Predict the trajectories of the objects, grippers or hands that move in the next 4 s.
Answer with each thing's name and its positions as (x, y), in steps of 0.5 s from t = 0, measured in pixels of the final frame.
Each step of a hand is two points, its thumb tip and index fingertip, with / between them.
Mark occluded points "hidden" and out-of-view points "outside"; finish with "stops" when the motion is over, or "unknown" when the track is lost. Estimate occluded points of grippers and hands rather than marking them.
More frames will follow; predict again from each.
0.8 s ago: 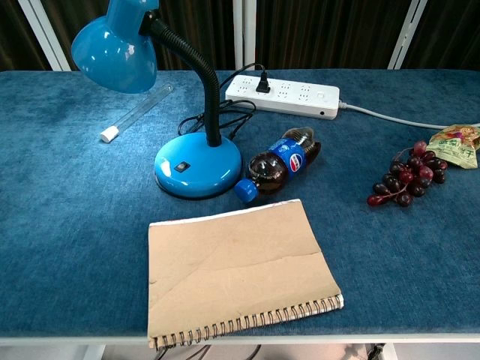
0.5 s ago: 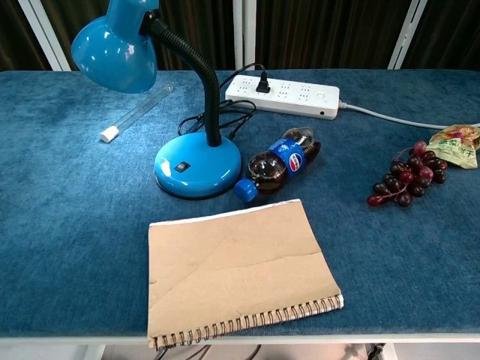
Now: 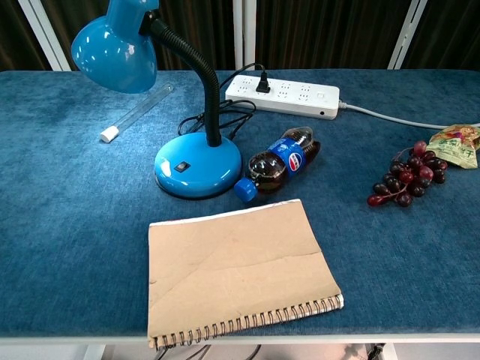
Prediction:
silver robot hand: outside (49, 200)/(97, 120) (139, 210)/(182, 147) (149, 210)/(189, 151) (154, 211)/(193, 155) (156, 210)/(195, 155) (149, 196)/(188, 140) (138, 177)/(177, 116) outside

